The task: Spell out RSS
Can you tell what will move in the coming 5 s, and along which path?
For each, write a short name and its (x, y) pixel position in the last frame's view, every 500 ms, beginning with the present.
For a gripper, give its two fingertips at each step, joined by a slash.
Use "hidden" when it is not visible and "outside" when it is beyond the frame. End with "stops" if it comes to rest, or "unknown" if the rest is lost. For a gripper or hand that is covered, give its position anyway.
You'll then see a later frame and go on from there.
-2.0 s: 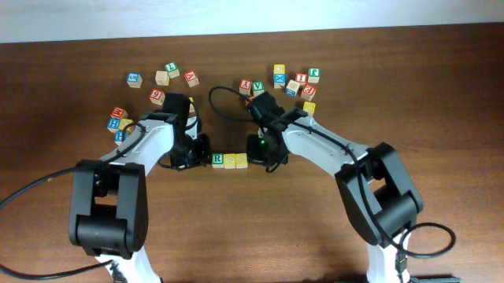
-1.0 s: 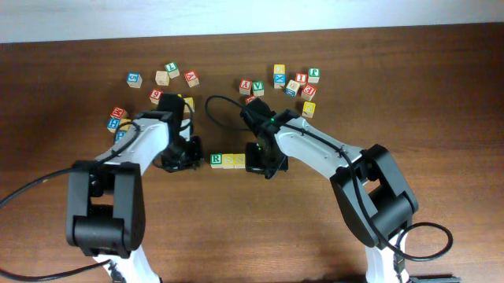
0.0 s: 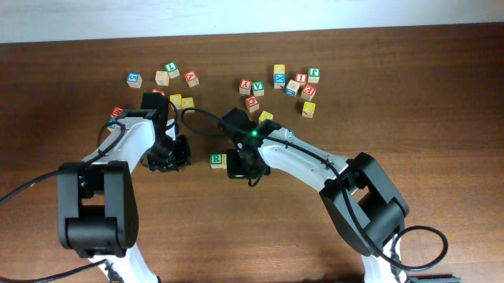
robot's left gripper: (178, 167)/(186, 164) (178, 167)/(186, 164) (178, 167)/(186, 164) (178, 167)/(187, 164) (178, 167)/(187, 164) (177, 167)/(187, 164) (174, 168)/(183, 165) (168, 170)/(178, 166) (168, 170)/(178, 166) (168, 170)/(178, 165) (173, 168)/(175, 167)
robot's right gripper: (240, 173)/(240, 173) (239, 172)/(239, 172) (237, 171)/(238, 171) (237, 171)/(237, 171) (235, 171)/(236, 171) (227, 181)/(228, 181) (226, 174)/(227, 174) (225, 172)/(225, 172) (227, 173)/(228, 173) (226, 172)/(226, 172) (227, 166)/(227, 166)

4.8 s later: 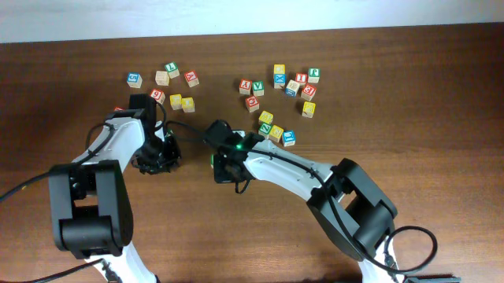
robot's left gripper: (170, 169)/(175, 167) (185, 164)/(185, 164) (197, 161)/(197, 161) (198, 161)/(198, 161) (199, 161)/(199, 161) (202, 160)/(202, 160) (203, 160)/(203, 160) (205, 159)/(205, 159) stops
robot's right gripper: (229, 174)/(229, 174) (229, 139)/(230, 139) (226, 137)/(226, 137) (228, 141)/(228, 141) (228, 148)/(228, 148) (227, 150)/(227, 150) (236, 145)/(236, 145) (257, 152)/(257, 152) (248, 159)/(248, 159) stops

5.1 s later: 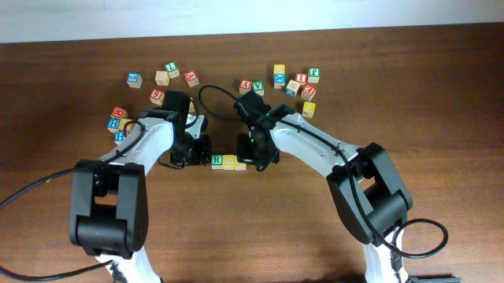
robot's left gripper: (208, 161)/(208, 161) (204, 163)/(211, 163) (184, 167)/(195, 164) (163, 171)/(196, 160) stops
robot's right gripper: (247, 162)/(247, 162) (251, 160)/(253, 160) (251, 170)/(255, 170) (245, 176)/(245, 176) (245, 176)/(245, 176) (238, 176)/(239, 176) (240, 177)/(240, 177) (242, 177)/(242, 177) (241, 176)/(241, 176) (235, 178)/(235, 178) (230, 177)/(230, 177)

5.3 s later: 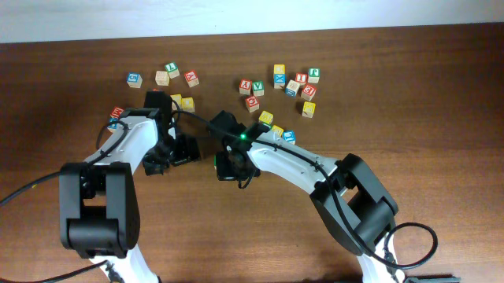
robot's left gripper: (163, 170)/(196, 160) (163, 170)/(196, 160) (163, 170)/(196, 160) (163, 170)/(196, 160) (163, 170)/(196, 159) (184, 167)/(206, 158) (180, 170)/(206, 160) (192, 166)/(192, 166) (202, 166)/(202, 166) stops
robot's right gripper: (230, 176)/(230, 176) (230, 175)/(230, 175) (230, 174)/(230, 174) (232, 168)/(232, 168) (273, 149)/(273, 149) (255, 167)/(255, 167) (252, 174)/(252, 174) (249, 174)/(249, 174) stops

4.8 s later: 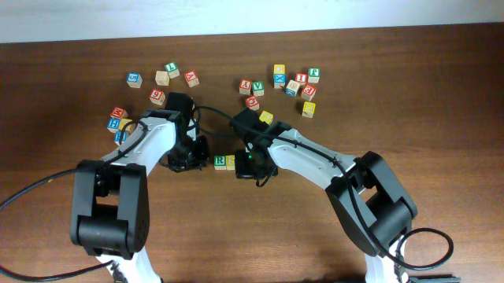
robot's left gripper: (202, 166)/(202, 165) (202, 166)/(202, 166) (202, 165)/(202, 165) (208, 166)/(208, 166) (209, 166)/(209, 166) (211, 166)/(211, 166) (197, 168)/(197, 168) (202, 162)/(202, 162) (212, 159)/(212, 159) (211, 162)/(211, 162) (209, 164)/(209, 164)
robot's right gripper: (246, 174)/(246, 174) (250, 181)/(251, 181) (265, 163)/(265, 163) (252, 163)/(252, 163) (250, 164)/(250, 164) (250, 164)/(250, 164) (257, 167)/(258, 167) (255, 164)/(255, 164) (252, 163)/(252, 163) (250, 164)/(250, 164) (254, 166)/(256, 166)

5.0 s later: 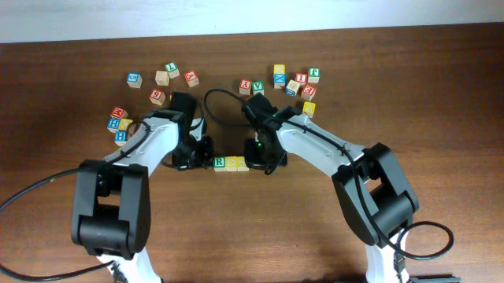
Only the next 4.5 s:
robot's left gripper: (209, 164)/(209, 164) (172, 174)/(190, 168) (151, 181)/(185, 167) (143, 184)/(176, 168) stops
robot's right gripper: (254, 166)/(256, 166) (252, 175)/(252, 175) (249, 176)/(249, 176) (247, 177)/(247, 177) (242, 181)/(242, 181) (241, 181)/(241, 181) (240, 179)/(240, 179) (241, 178)/(241, 178) (241, 177)/(241, 176) (243, 182)/(243, 182)

